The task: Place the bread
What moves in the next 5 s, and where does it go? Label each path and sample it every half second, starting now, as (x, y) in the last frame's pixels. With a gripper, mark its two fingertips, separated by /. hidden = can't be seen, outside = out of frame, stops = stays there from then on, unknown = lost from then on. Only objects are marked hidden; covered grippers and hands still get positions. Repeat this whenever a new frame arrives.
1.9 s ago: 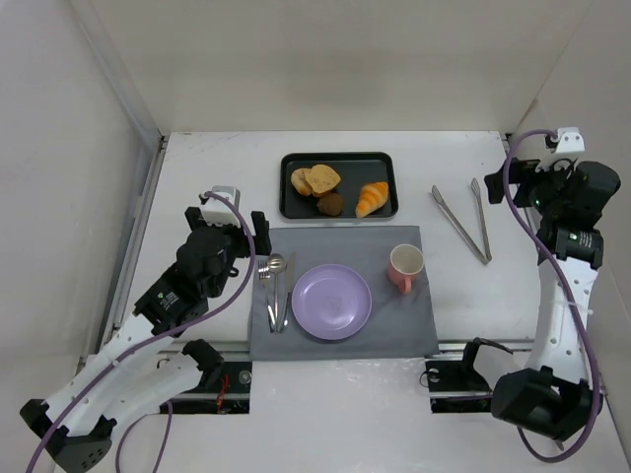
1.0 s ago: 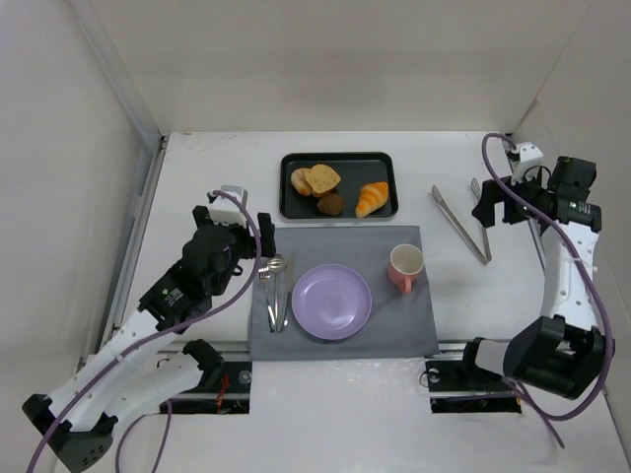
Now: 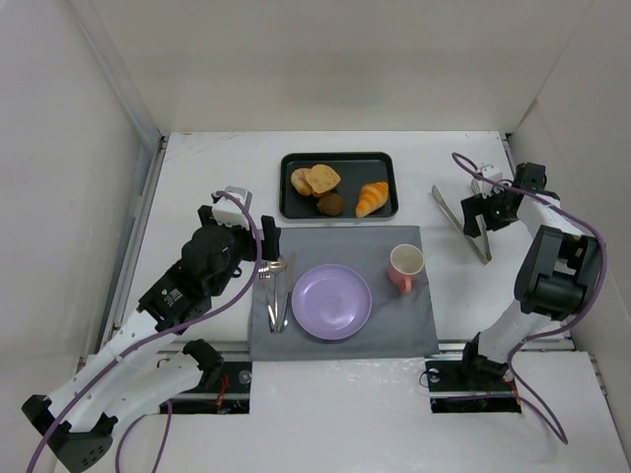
metal tongs: (469, 223) (469, 223) (469, 223) (469, 223) (469, 223) (469, 222) (468, 220) (463, 194) (426, 181) (369, 191) (357, 191)
robot's right gripper: (464, 230)/(490, 219) (463, 226)/(489, 216) (458, 229)/(483, 219) (461, 231)/(486, 220) (463, 235)/(487, 223) (462, 240)/(485, 229) (467, 237)/(480, 232) (467, 214)/(480, 209) (425, 191)/(437, 183) (377, 202)/(385, 192) (362, 205)/(372, 192)

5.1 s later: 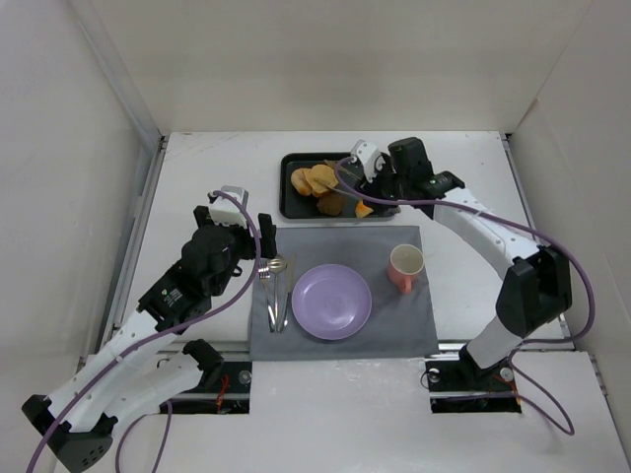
metal tongs: (357, 190) (352, 195) (345, 200) (351, 200) (352, 200) (344, 213) (361, 279) (371, 291) (373, 292) (375, 289) (413, 197)
slice of bread: (322, 179) (322, 179) (323, 179) (323, 178) (321, 178) (309, 196) (325, 278) (333, 294) stops
robot's right gripper: (363, 202)/(372, 189) (357, 208)/(366, 195) (348, 214)/(357, 200) (353, 208)/(360, 199) (358, 202)/(363, 195) (374, 234)/(377, 225) (398, 280)/(396, 270) (403, 292)/(401, 283) (404, 295)/(401, 279) (405, 293)/(402, 277) (411, 211)/(421, 200)

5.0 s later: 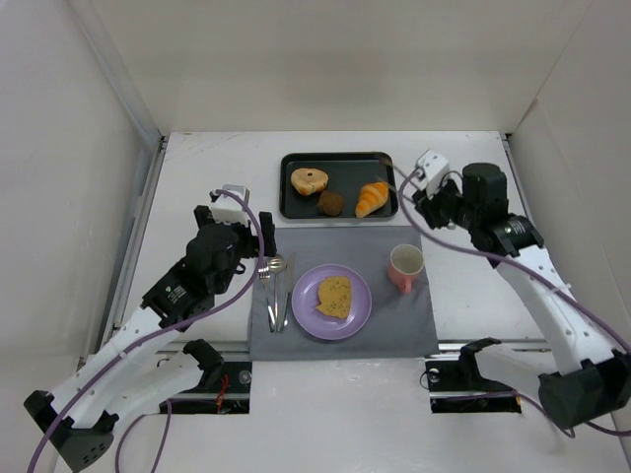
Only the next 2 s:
metal tongs: (415, 193) (468, 195) (469, 210) stops
robot's right gripper: (416, 206)/(426, 195) (465, 205)/(477, 203) (466, 224)/(481, 223) (463, 229)/(489, 227) (481, 193)/(515, 186)

